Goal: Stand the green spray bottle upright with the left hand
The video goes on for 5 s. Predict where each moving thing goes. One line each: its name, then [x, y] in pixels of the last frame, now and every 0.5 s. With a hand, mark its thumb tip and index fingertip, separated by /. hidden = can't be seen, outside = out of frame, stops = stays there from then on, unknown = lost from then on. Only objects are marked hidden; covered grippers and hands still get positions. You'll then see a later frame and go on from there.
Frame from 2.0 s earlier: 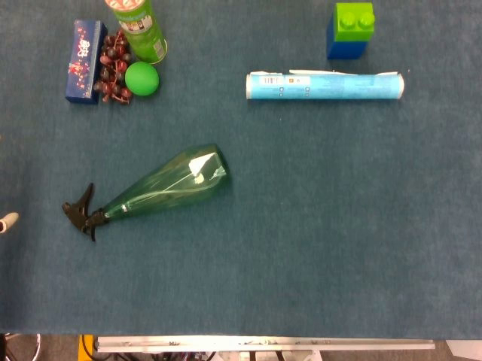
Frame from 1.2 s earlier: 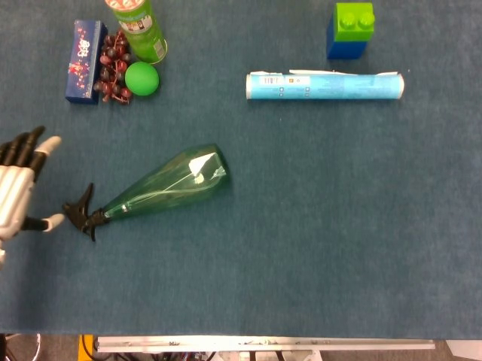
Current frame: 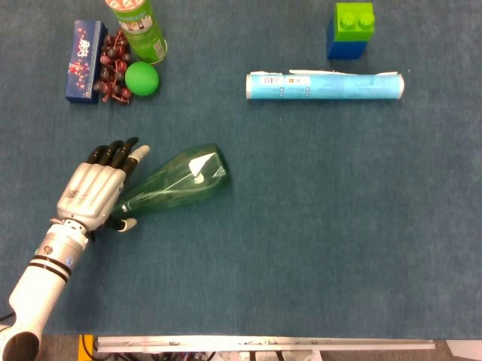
left robot hand: [135, 221]/[148, 148] [129, 215]/[139, 141] [122, 199]/[129, 126] [125, 175]/[133, 102] [110, 174]/[119, 99] [137, 158]/[154, 80] [188, 174]/[217, 102] [191, 185]/[225, 116] [182, 194]/[218, 127] [171, 191]/[205, 125] [187, 178]/[223, 110]

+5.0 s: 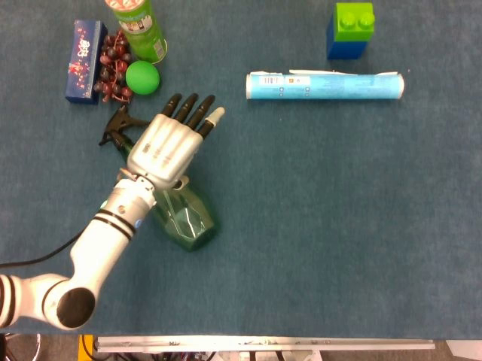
green spray bottle: [164, 188] [164, 187] [160, 190] [157, 191] [158, 190] [161, 190] [162, 190] [162, 190] [161, 190] [162, 202] [164, 219]
left robot hand: [187, 178]/[223, 110] [198, 180]/[236, 114] [187, 192]/[227, 127] [172, 195]/[212, 130] [160, 179]/[194, 110] [147, 166]/[180, 96] [126, 198]/[170, 136] [129, 213]/[180, 160] [140, 214]/[189, 170] [144, 226]/[186, 192] [144, 240]/[193, 203]

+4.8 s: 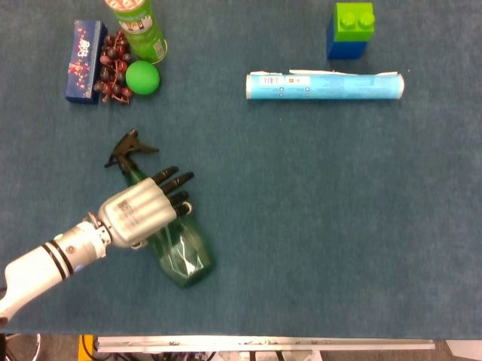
green spray bottle: [165, 218] [163, 221] [164, 221] [164, 220] [164, 220] [164, 220] [157, 223] [160, 222] [163, 221] [163, 220] [158, 214]
left robot hand: [146, 241]/[190, 208] [140, 238]/[199, 194] [126, 202]/[179, 150] [146, 197]/[195, 137] [177, 212]/[225, 151] [189, 229]/[236, 171] [169, 238]/[213, 182] [178, 240]/[227, 182] [188, 244]/[242, 186] [195, 255]/[253, 205] [175, 264]/[227, 211]

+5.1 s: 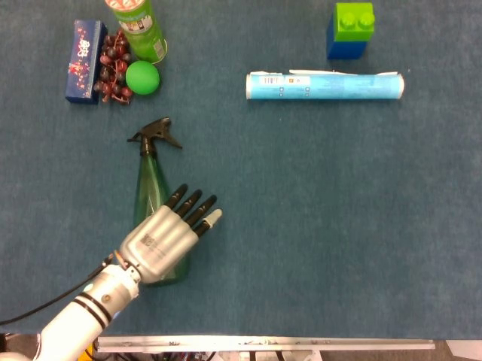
green spray bottle: [157, 213] [149, 207] [147, 205] [149, 206] [148, 205] [141, 205] [130, 205] [122, 205] stops
left robot hand: [169, 265]/[221, 212] [144, 261]/[191, 204] [148, 255]/[194, 192] [165, 254]/[222, 200] [169, 261]/[233, 215] [153, 271]/[218, 229] [131, 269]/[192, 220] [112, 266]/[164, 204] [106, 271]/[150, 202] [106, 281]/[151, 239] [89, 290]/[132, 256]

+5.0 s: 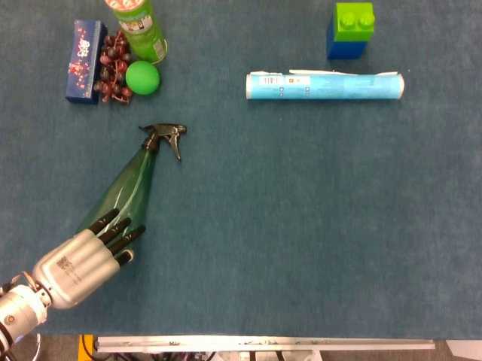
green spray bottle: [122, 206] [119, 202] [107, 196] [100, 189] [97, 187] [97, 187] [97, 187] [97, 187] [97, 187] [96, 187] [93, 197]
left robot hand: [89, 290]/[132, 256] [72, 287]/[113, 256] [47, 278]/[87, 243] [21, 269]/[59, 228] [6, 256]/[37, 208] [23, 244]/[48, 180] [56, 236]/[78, 161] [85, 232]/[104, 157] [84, 232]/[105, 162] [75, 233]/[95, 163] [75, 233]/[93, 171]

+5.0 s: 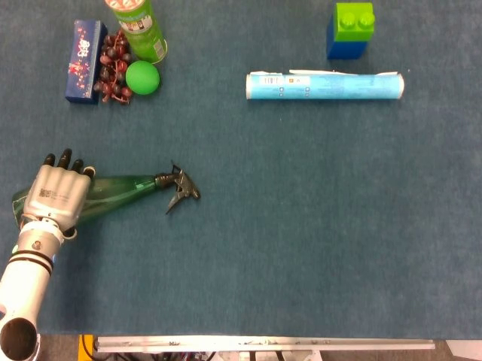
green spray bottle: [93, 197] [92, 196] [93, 193] [94, 191] [100, 200] [136, 202] [148, 201] [148, 202] [148, 203] [148, 204] [154, 204]
left robot hand: [75, 233]/[93, 171] [75, 232]/[92, 169] [83, 228]/[94, 165] [88, 226]/[96, 164] [88, 234]/[102, 173] [113, 231]/[140, 176] [121, 227]/[155, 175] [122, 232]/[157, 176] [136, 232]/[168, 178] [139, 229]/[172, 181] [146, 228]/[180, 182]

